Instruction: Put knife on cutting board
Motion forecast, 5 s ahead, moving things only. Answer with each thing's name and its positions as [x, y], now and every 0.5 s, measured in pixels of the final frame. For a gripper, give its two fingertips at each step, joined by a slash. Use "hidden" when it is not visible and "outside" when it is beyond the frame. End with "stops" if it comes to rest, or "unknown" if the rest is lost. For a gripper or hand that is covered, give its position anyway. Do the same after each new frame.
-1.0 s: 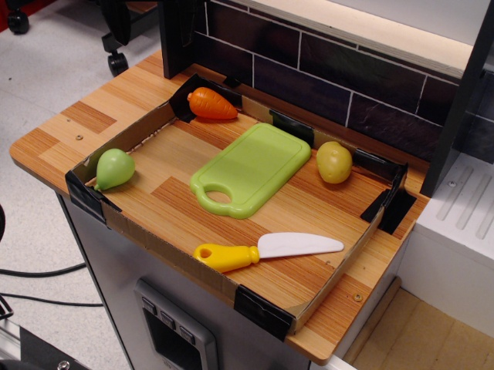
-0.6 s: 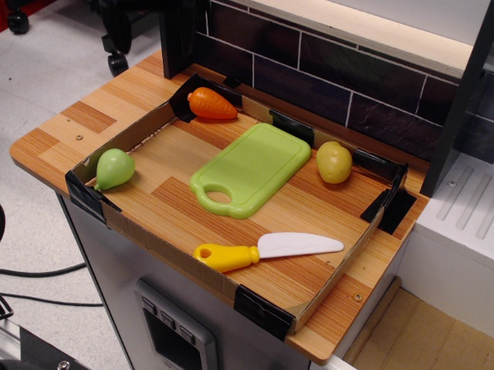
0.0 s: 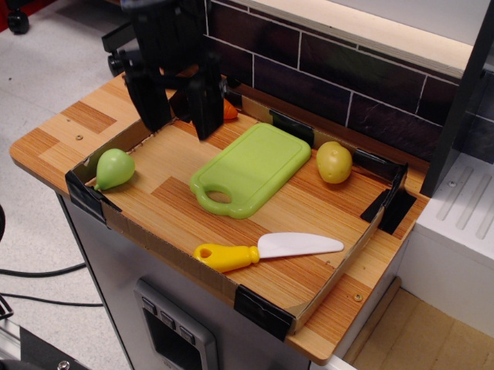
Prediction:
toy knife with yellow handle: [266, 251] [266, 251] [266, 251] [259, 235] [264, 229] [240, 175] [205, 134] [215, 148] [224, 143] [232, 165] [232, 165]
black robot gripper: [155, 130]/[205, 140] [182, 205]/[229, 229] [196, 239]/[238, 274] [198, 247]/[227, 272] [208, 248]/[227, 269] [186, 201]/[205, 219] [165, 163]/[191, 180] [175, 175]/[201, 191] [184, 169]/[213, 185] [182, 137]/[227, 154] [180, 100]/[237, 113]

